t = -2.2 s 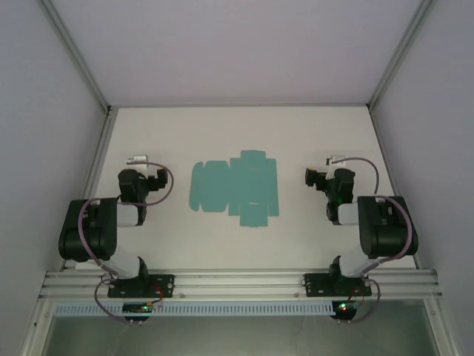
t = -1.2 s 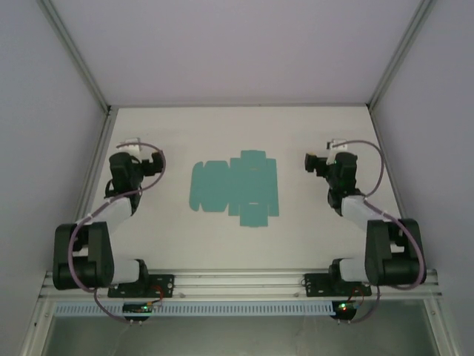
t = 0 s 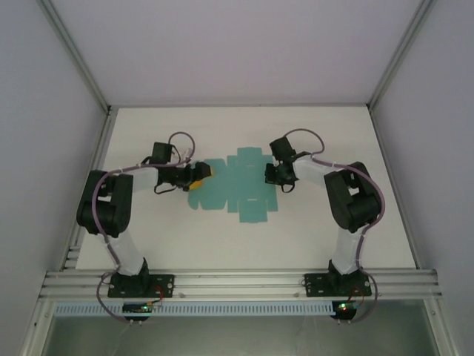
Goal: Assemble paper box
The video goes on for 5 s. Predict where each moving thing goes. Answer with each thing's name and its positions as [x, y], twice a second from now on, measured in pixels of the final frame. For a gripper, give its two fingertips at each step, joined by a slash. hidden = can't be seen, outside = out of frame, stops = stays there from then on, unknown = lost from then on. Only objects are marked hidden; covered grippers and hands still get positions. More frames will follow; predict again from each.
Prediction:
teal paper box: [236, 184] [237, 183] [239, 182] [242, 178] [242, 174] [246, 154] [245, 150] [244, 151] [243, 155] [248, 176] [247, 196]
robot's left gripper: [203, 180]/[214, 173] [184, 173]/[202, 168] [190, 180]/[206, 175] [204, 165]/[214, 161] [213, 161]/[216, 161] [211, 155]/[212, 155] [206, 146]/[206, 146] [204, 144]/[204, 144] [218, 154]/[220, 154] [186, 177]/[206, 173] [206, 143]/[222, 138]
robot's right gripper: [270, 178]/[271, 179] [269, 178]/[271, 178] [269, 178]/[270, 178] [273, 176]/[275, 177] [270, 176]/[273, 176] [285, 160]/[304, 162] [289, 156]/[297, 155] [288, 151]/[288, 151] [268, 161]/[268, 161] [276, 165]/[277, 164] [260, 164]/[260, 163]

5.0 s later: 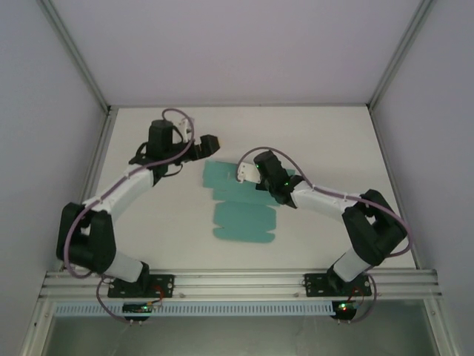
teal paper box: [247, 196] [246, 193] [245, 193] [241, 191] [242, 183] [242, 184] [242, 186] [241, 188] [239, 182] [238, 183] [236, 185]
robot's left gripper: [203, 145]/[220, 140] [225, 152]/[236, 150] [238, 154]/[244, 150] [244, 152]/[246, 150] [198, 155]/[214, 152] [191, 170]/[209, 171] [197, 177]/[212, 180] [195, 169]/[208, 171] [209, 167]/[217, 172] [222, 172]/[226, 175] [228, 168]/[230, 170]
robot's right gripper: [260, 164]/[261, 164] [261, 161]/[261, 161] [262, 161]/[263, 161] [264, 164]/[264, 164] [273, 159]/[273, 158] [271, 167]/[271, 167] [274, 166]/[274, 166] [273, 165]/[273, 165] [272, 161]/[272, 161] [271, 162]/[271, 162] [267, 167]/[267, 167]

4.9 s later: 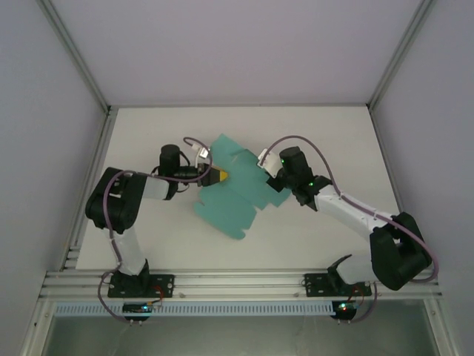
robot's left gripper: [227, 170]/[229, 172] [227, 169]/[230, 172] [202, 161]/[214, 166] [209, 175]/[218, 180] [226, 178]/[229, 181] [228, 178]/[231, 182] [228, 177]/[231, 182] [189, 168]/[204, 171] [215, 176]/[221, 179] [198, 168]/[209, 172] [201, 173]/[210, 175]

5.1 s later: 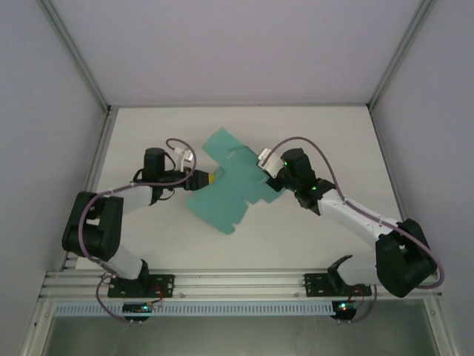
teal paper box: [230, 180] [233, 178] [230, 185] [229, 184] [230, 189] [231, 195] [233, 198] [238, 197] [242, 196] stops
robot's left gripper: [207, 172]/[215, 174] [213, 169]/[218, 171] [185, 159]/[198, 160] [207, 169]/[213, 173] [217, 172]/[219, 174] [220, 169]/[221, 169] [217, 175]/[218, 175] [200, 180]/[211, 173] [180, 148]/[202, 152] [201, 154]/[219, 166] [206, 156]/[224, 168]
robot's right gripper: [265, 164]/[266, 164] [267, 163]/[267, 162] [264, 166]/[265, 166] [264, 164]/[264, 164] [262, 165]/[262, 164] [262, 164]/[263, 164] [241, 184]/[241, 183] [249, 173]/[249, 173] [252, 172]/[252, 171] [252, 169]/[252, 169] [253, 168]/[253, 168]

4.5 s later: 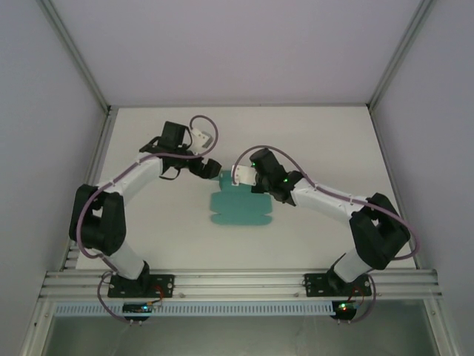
robot's left gripper: [201, 155]/[219, 166] [206, 156]/[224, 168] [192, 160]/[208, 173] [204, 170]/[208, 174] [213, 172]/[213, 172] [215, 167]/[215, 167] [225, 175]/[227, 175] [204, 176]/[222, 176] [158, 176]/[181, 167] [183, 177]/[199, 174] [206, 179]/[217, 181]
robot's right gripper: [252, 169]/[252, 169] [253, 168]/[253, 168] [250, 169]/[250, 169] [250, 168]/[250, 168] [252, 168]/[252, 168] [252, 170]/[252, 170] [252, 171]/[252, 171] [245, 172]/[245, 172] [238, 169]/[238, 169] [242, 162]/[242, 161] [246, 159]/[246, 159]

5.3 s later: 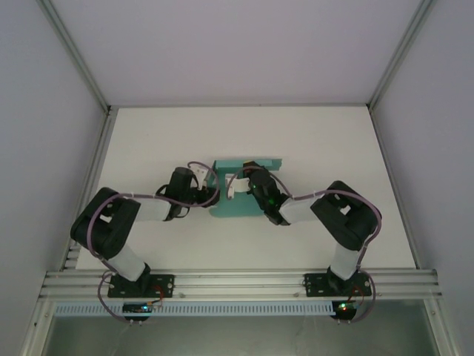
robot's left gripper: [209, 185]/[219, 189] [184, 176]/[206, 178] [182, 182]/[199, 182] [164, 170]/[182, 166] [205, 176]/[216, 178] [213, 180]/[224, 184] [216, 171]/[228, 177] [223, 165]/[230, 168] [225, 161]/[226, 161] [225, 157]/[227, 158] [223, 157]/[229, 159]

